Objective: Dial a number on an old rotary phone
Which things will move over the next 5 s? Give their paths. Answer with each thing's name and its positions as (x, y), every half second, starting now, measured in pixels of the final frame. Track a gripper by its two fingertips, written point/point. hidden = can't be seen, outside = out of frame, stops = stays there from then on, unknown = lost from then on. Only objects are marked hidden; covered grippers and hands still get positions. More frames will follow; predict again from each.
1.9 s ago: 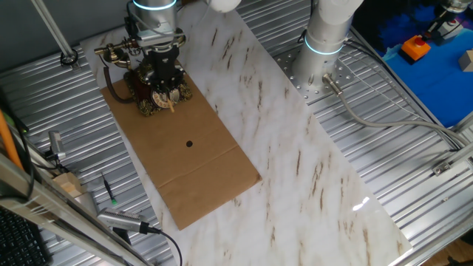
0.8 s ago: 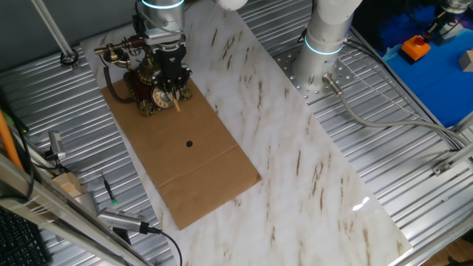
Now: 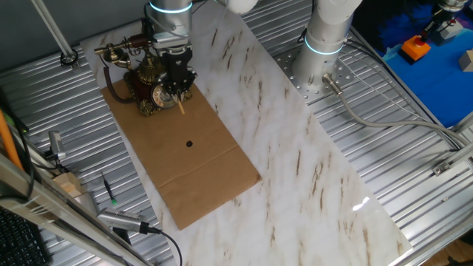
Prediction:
wooden stick: (180, 103) (182, 106) (183, 107) (183, 108) (183, 109) (182, 112) (182, 112) (182, 111) (180, 112) (177, 113) (175, 114)
gripper: (179, 101)/(177, 101) (181, 103)/(179, 103) (181, 104)/(180, 104) (182, 106)/(180, 106) (182, 107)/(180, 107) (181, 109)/(179, 109) (181, 108)/(179, 109) (182, 107)/(180, 108) (182, 106)/(180, 107) (179, 107)/(177, 108) (175, 111)/(173, 111)

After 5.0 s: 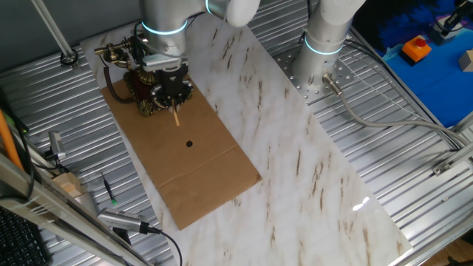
wooden stick: (175, 114) (176, 119) (176, 122) (175, 124) (174, 126) (171, 129) (171, 132) (174, 139) (173, 142) (169, 146) (165, 152)
gripper: (175, 111)/(173, 111) (176, 117)/(174, 117) (175, 122)/(173, 123) (175, 122)/(173, 123) (172, 126)/(170, 126) (170, 128)/(168, 128) (172, 133)/(170, 134) (174, 139)/(172, 139) (172, 141)/(170, 141) (167, 147)/(165, 147) (164, 151)/(162, 152)

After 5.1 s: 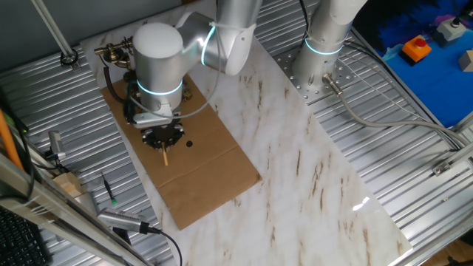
wooden stick: (164, 153) (163, 157) (161, 160) (161, 160) (161, 161) (157, 162) (145, 165) (117, 172) (103, 175) stops
black and green screwdriver: (109, 189) (109, 189) (109, 189) (109, 189) (109, 189) (109, 189) (109, 189) (108, 189) (104, 191) (102, 192) (100, 192)
gripper: (164, 151)/(162, 151) (162, 155)/(160, 156) (161, 157)/(159, 158) (161, 157)/(159, 158) (161, 157)/(159, 158) (163, 157)/(157, 159) (163, 150)/(157, 151) (169, 139)/(163, 140) stops

